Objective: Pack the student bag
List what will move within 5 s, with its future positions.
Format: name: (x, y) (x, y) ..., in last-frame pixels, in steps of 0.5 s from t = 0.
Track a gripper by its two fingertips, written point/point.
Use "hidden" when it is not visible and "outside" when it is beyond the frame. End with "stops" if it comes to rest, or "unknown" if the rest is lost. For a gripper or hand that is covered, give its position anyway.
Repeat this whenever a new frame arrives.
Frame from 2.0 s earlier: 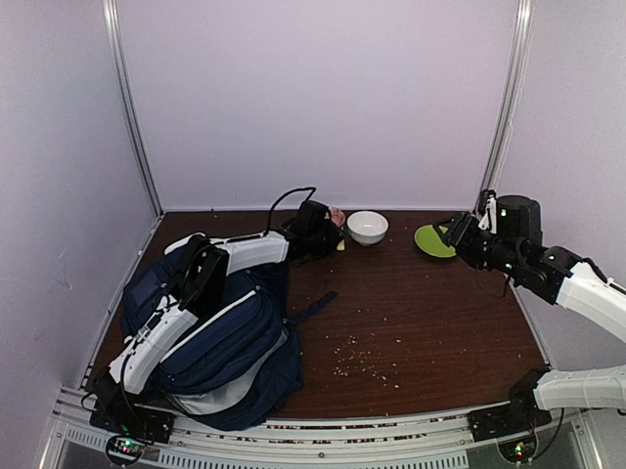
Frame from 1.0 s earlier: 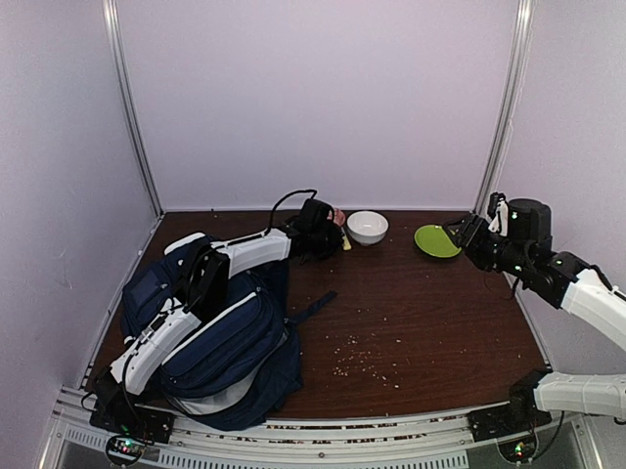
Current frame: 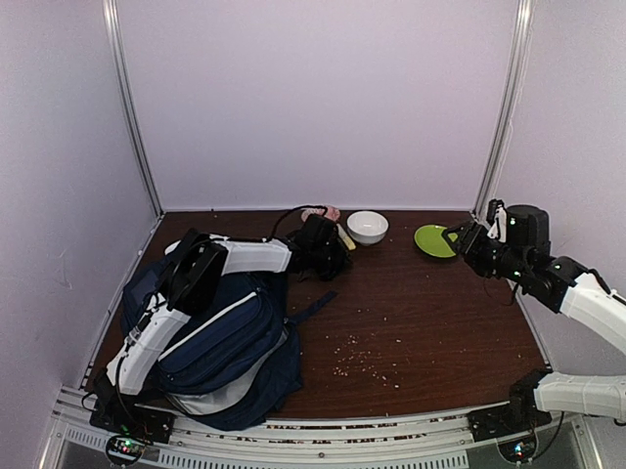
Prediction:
left gripper: (346, 250)/(349, 264) (341, 242)/(341, 255) (345, 238)/(341, 250) (349, 238)/(343, 250) (347, 238)/(342, 251) (344, 233)/(340, 247) (341, 215)/(333, 228) (320, 207)/(312, 220) (253, 223)/(250, 240) (205, 236)/(206, 254) (205, 236)/(206, 256)
right gripper: (442, 233)/(456, 251) (442, 232)/(456, 251) (441, 234)/(454, 252) (443, 234)/(456, 252) (450, 231)/(463, 249) (450, 228)/(464, 246) (437, 220)/(451, 239) (415, 218)/(427, 236) (366, 229)/(376, 245) (331, 236)/(340, 250) (333, 231)/(345, 246)

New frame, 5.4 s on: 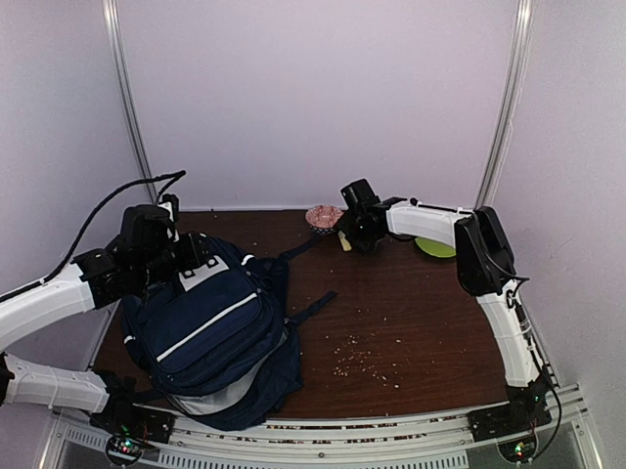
left gripper: (205, 236)/(206, 257) (209, 239)/(210, 260) (214, 244)/(215, 264) (219, 242)/(220, 261) (224, 238)/(225, 258) (227, 237)/(228, 257) (230, 239)/(231, 258) (253, 231)/(254, 248) (293, 216)/(292, 227) (320, 226)/(319, 236) (334, 230)/(333, 241)
right gripper: (335, 227)/(348, 242) (337, 225)/(347, 240) (337, 221)/(343, 237) (334, 217)/(340, 234) (330, 222)/(346, 239) (328, 226)/(348, 243) (333, 226)/(347, 244) (337, 226)/(345, 243) (341, 224)/(342, 240) (349, 225)/(346, 240) (361, 225)/(358, 242)

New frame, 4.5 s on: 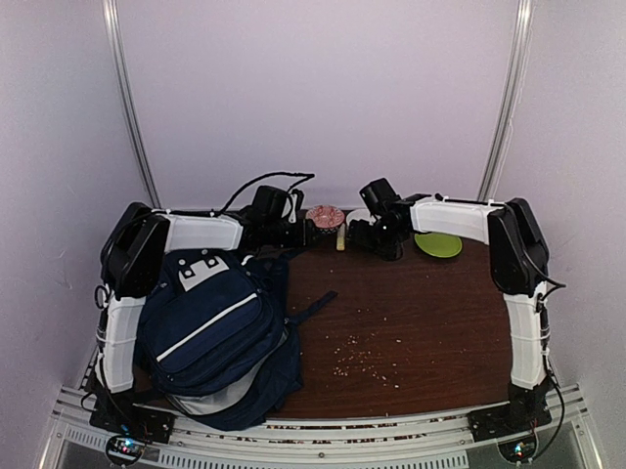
left gripper: (321, 229)/(320, 238) (335, 230)/(334, 241) (345, 233)/(344, 245) (339, 232)/(341, 244) (330, 218)/(332, 228) (315, 180)/(314, 185) (292, 221)/(288, 228) (271, 268)/(266, 278) (250, 315)/(245, 328) (239, 347)/(231, 364) (247, 366)/(235, 381)
right gripper: (350, 225)/(347, 240) (362, 225)/(359, 242) (373, 228)/(368, 245) (371, 226)/(365, 243) (370, 221)/(363, 240) (371, 212)/(360, 233) (372, 226)/(361, 248) (343, 258)/(332, 279) (314, 290)/(304, 311) (294, 306)/(286, 326) (286, 310)/(281, 330)

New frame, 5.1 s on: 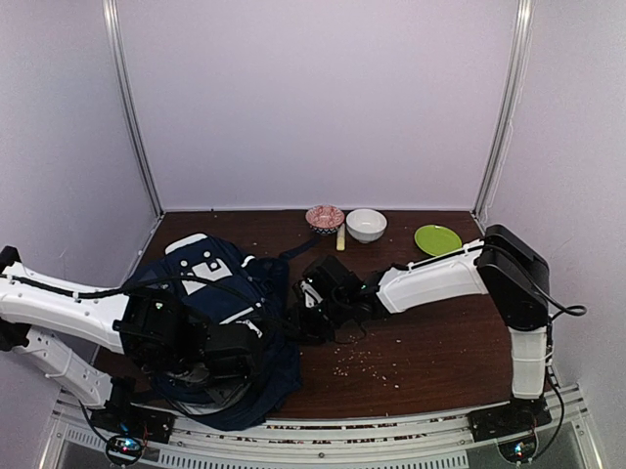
navy blue backpack: (214, 330) (215, 324) (217, 302) (220, 289) stops
left gripper: (252, 369)/(241, 383) (255, 340)/(248, 354) (233, 265)/(229, 275) (266, 255)/(264, 266) (273, 266)/(272, 276) (274, 267)/(273, 276) (279, 267)/(278, 278) (280, 261)/(278, 273) (266, 239)/(258, 254) stops
right gripper: (287, 313)/(282, 332) (309, 299)/(307, 319) (365, 262)/(376, 280) (322, 224)/(320, 246) (315, 235)/(315, 253) (317, 230)/(318, 246) (318, 228)/(328, 245) (319, 224)/(339, 245) (322, 220)/(344, 242) (320, 218)/(339, 245) (313, 216)/(335, 246)

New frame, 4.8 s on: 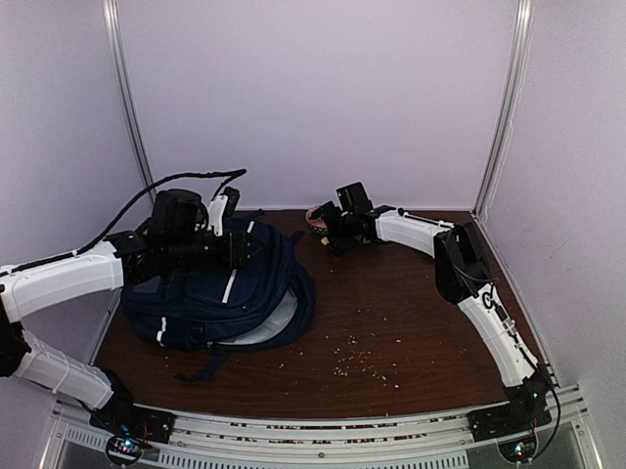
pale yellow highlighter: (336, 235) (336, 235) (336, 235) (336, 235) (336, 235) (339, 237) (348, 240) (353, 243) stops
left gripper: (265, 243)/(257, 257) (263, 243)/(256, 257) (260, 241)/(253, 255) (259, 245)/(252, 258) (258, 246)/(251, 260) (259, 245)/(252, 259) (257, 243)/(250, 257) (253, 244)/(246, 259) stops
right gripper: (311, 215)/(331, 246) (317, 219)/(342, 246) (322, 211)/(342, 244) (324, 207)/(342, 243) (321, 203)/(336, 243) (320, 204)/(337, 243) (327, 215)/(344, 251) (338, 227)/(359, 259) (345, 228)/(366, 257) (349, 226)/(371, 252) (349, 226)/(372, 248)

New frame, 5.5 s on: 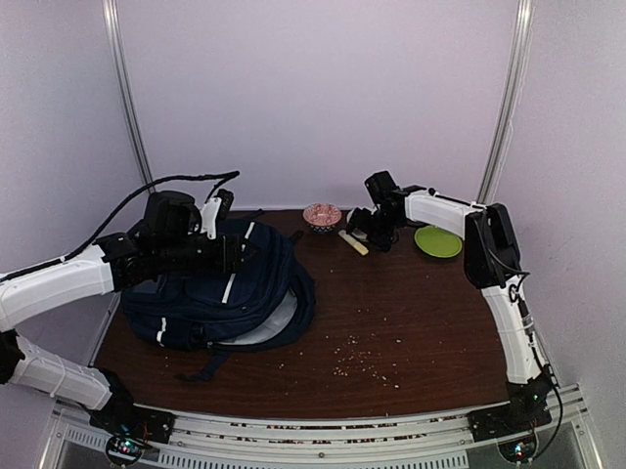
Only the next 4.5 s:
pale yellow highlighter: (353, 242) (353, 242) (351, 243) (351, 249) (356, 264) (361, 279) (364, 293) (364, 304) (359, 306) (343, 292)
left gripper: (256, 248)/(249, 263) (256, 247)/(249, 261) (254, 245)/(247, 260) (251, 245)/(245, 259) (249, 246)/(242, 261) (246, 248)/(239, 262) (240, 251)/(233, 265) (226, 255)/(218, 272) (232, 273)/(221, 291) (272, 298)/(257, 314)
right gripper: (347, 228)/(370, 244) (348, 235)/(367, 249) (348, 239)/(363, 250) (350, 246)/(361, 256) (354, 260)/(363, 272) (359, 274)/(366, 288) (361, 288)/(368, 301) (357, 300)/(371, 309) (352, 303)/(366, 310) (339, 293)/(345, 301)

